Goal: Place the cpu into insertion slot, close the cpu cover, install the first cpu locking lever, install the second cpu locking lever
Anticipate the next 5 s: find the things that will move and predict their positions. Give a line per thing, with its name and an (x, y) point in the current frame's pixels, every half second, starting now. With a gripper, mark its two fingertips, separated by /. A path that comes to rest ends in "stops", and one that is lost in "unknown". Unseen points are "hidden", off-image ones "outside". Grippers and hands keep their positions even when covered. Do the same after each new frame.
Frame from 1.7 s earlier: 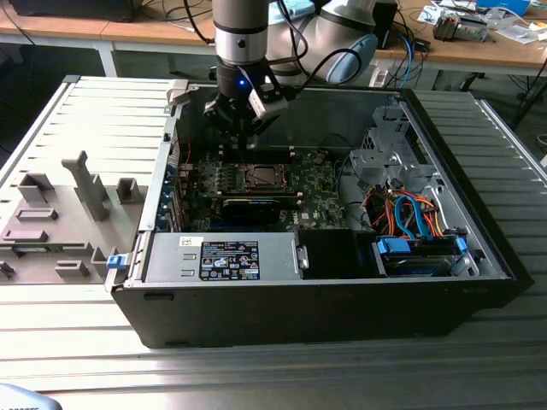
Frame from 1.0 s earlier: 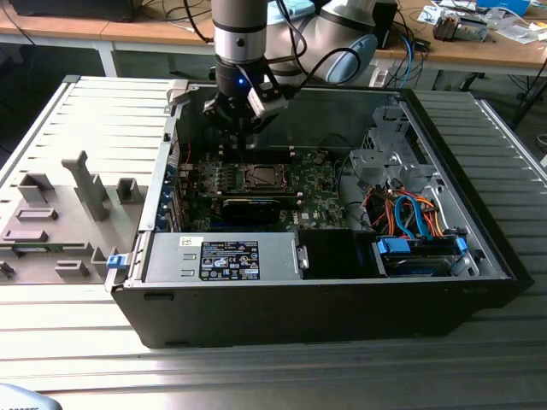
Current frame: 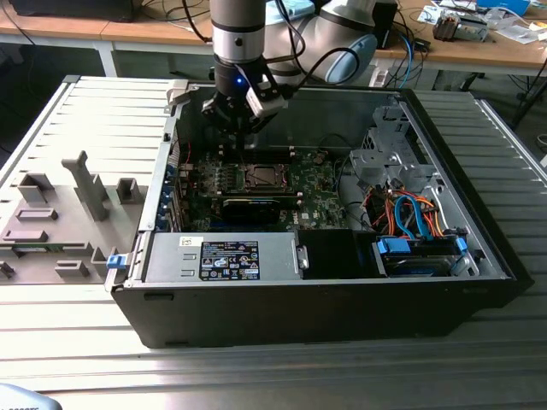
gripper: (241, 152)/(241, 152) (240, 152)/(239, 152) (235, 152)/(235, 152) (231, 152)/(231, 152) (229, 151)/(229, 151) (229, 149)/(229, 149) (229, 148)/(229, 148) (231, 148)/(231, 148) stops

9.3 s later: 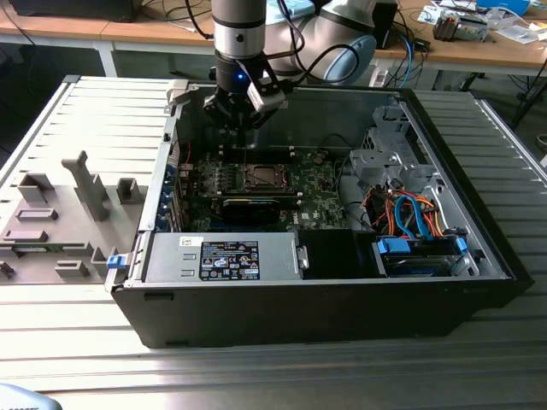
metal CPU locking lever: (245, 154) (249, 154) (252, 155) (256, 155) stops

